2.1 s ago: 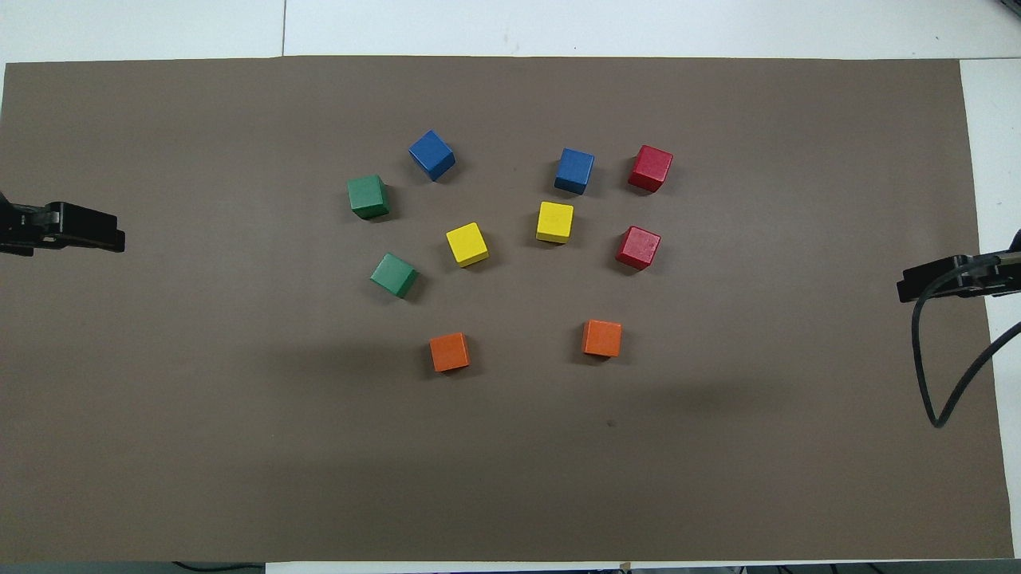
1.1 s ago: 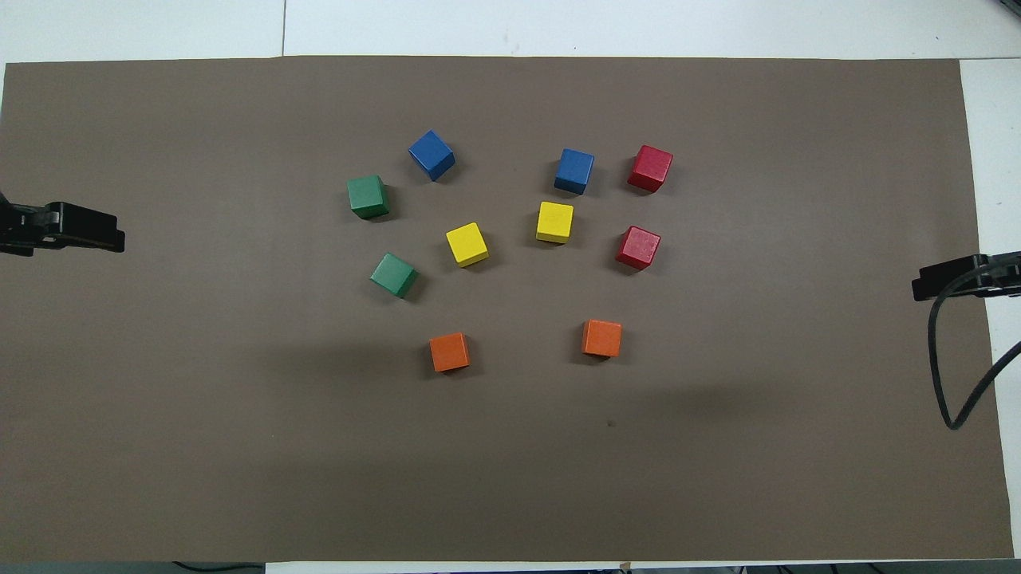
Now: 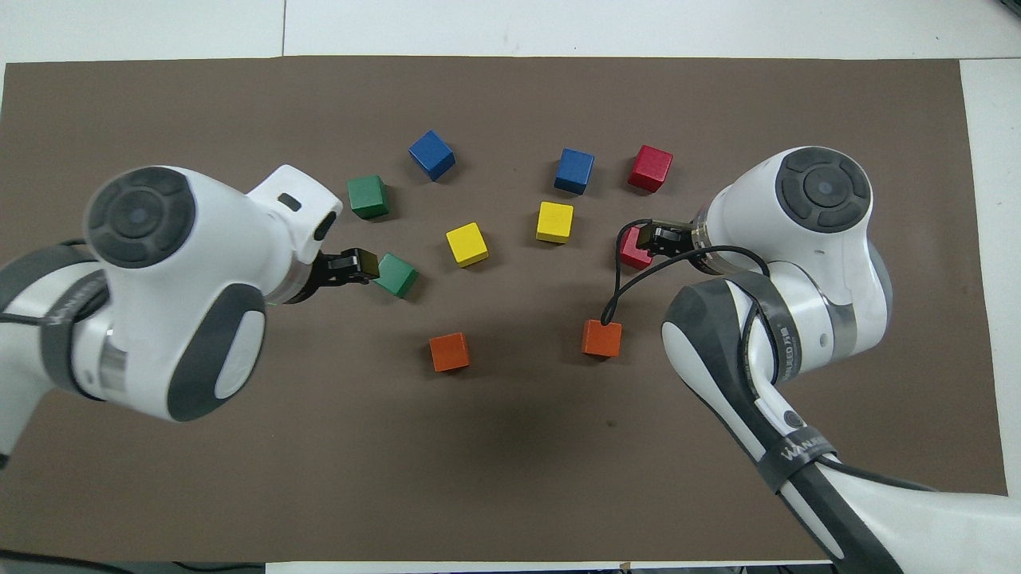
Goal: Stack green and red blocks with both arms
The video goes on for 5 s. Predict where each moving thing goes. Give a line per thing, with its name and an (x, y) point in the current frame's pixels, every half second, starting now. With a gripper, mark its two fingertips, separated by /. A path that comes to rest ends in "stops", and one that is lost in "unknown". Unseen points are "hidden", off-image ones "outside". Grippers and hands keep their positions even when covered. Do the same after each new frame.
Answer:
green block: (394, 276) (394, 276) (394, 276) (394, 276) (394, 276) (264, 264) (242, 263) (229, 262) (217, 260) stops
red block: (638, 247) (638, 247) (638, 247) (638, 247) (638, 247) (636, 249) (703, 253) (773, 258) (829, 261) stops
robot's left gripper: (363, 273)/(296, 285) (413, 253)/(366, 288) (417, 244)/(376, 282) (415, 246)/(374, 284) (405, 262)/(382, 283) (282, 253)/(248, 263) (262, 252)/(228, 260) (262, 252)/(228, 260) (238, 254)/(203, 257) stops
robot's right gripper: (714, 264)/(653, 249) (697, 256)/(641, 236) (683, 244)/(629, 225) (672, 247)/(619, 229) (667, 253)/(614, 236) (650, 253)/(620, 244) (687, 249)/(654, 244) (810, 250)/(776, 251) (843, 260)/(811, 264) (848, 259)/(810, 264) (872, 244)/(814, 253)

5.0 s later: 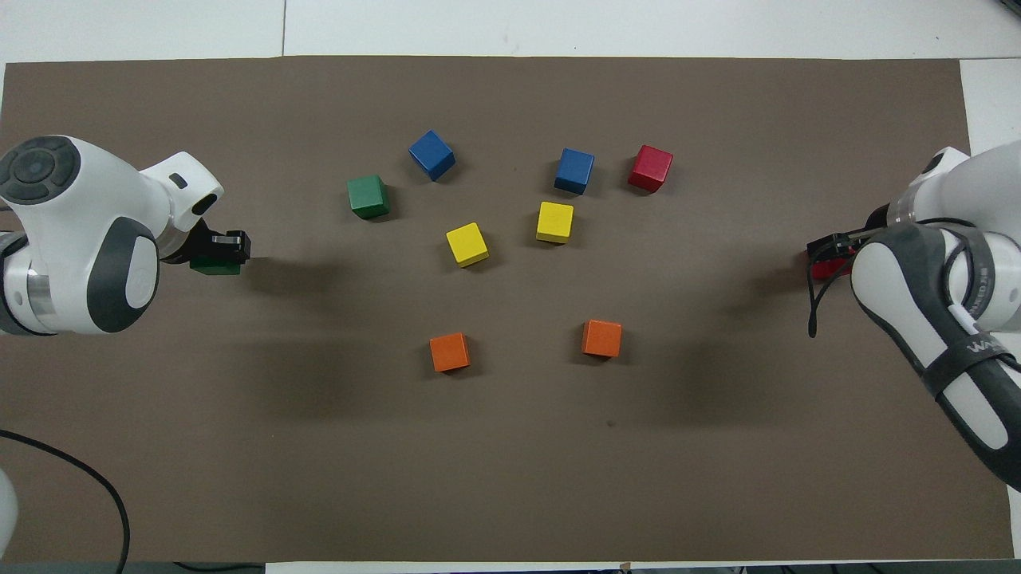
green block: (214, 258) (179, 260) (186, 260) (208, 265) stops
green block: (368, 198) (368, 198) (368, 198) (368, 198) (368, 198) (368, 198) (368, 198) (368, 198) (253, 205) (216, 232) (186, 261)
red block: (649, 167) (649, 167) (649, 167) hidden hidden hidden hidden hidden hidden hidden (857, 255)
robot's left gripper: (237, 253)/(202, 254) (200, 256)/(166, 254) (207, 256)/(174, 252) (220, 263)/(181, 259) (236, 238)/(179, 243) (361, 179)/(306, 197) (384, 173)/(331, 190) (385, 192)/(354, 201) (283, 197)/(248, 203) (176, 262)/(140, 259) (203, 266)/(169, 260)
robot's right gripper: (870, 247)/(813, 256) (788, 204)/(723, 212) (715, 175)/(655, 166) (693, 166)/(637, 155) (686, 158)/(631, 146) (675, 150)/(622, 139) (669, 159)/(622, 149) (661, 164)/(630, 157) (701, 169)/(667, 168) (850, 217)/(813, 220) (862, 239)/(828, 241)

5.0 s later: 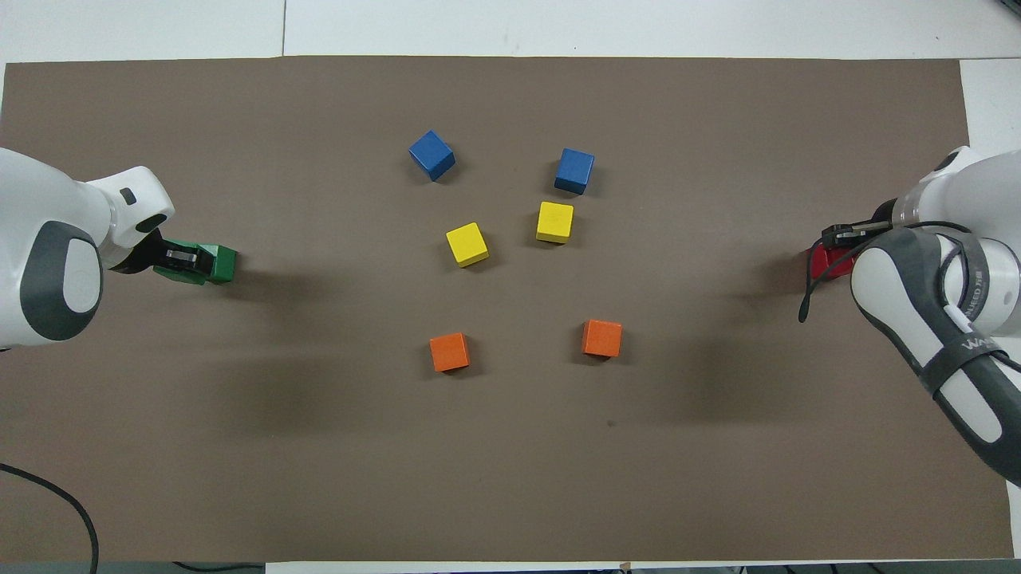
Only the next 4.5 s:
robot's left gripper: (203, 266)/(170, 260) (208, 261)/(175, 256) (209, 259)/(176, 254) (215, 259)/(163, 251) (164, 254)/(99, 249) (169, 252)/(96, 253) (165, 256)/(91, 259) (174, 256)/(99, 263) (174, 251)/(94, 254) (165, 248)/(83, 251)
robot's right gripper: (862, 239)/(827, 242) (864, 244)/(829, 246) (868, 247)/(825, 247) (879, 242)/(820, 242) (906, 224)/(834, 224) (918, 264)/(839, 268) (924, 278)/(844, 282) (929, 278)/(848, 282) stops

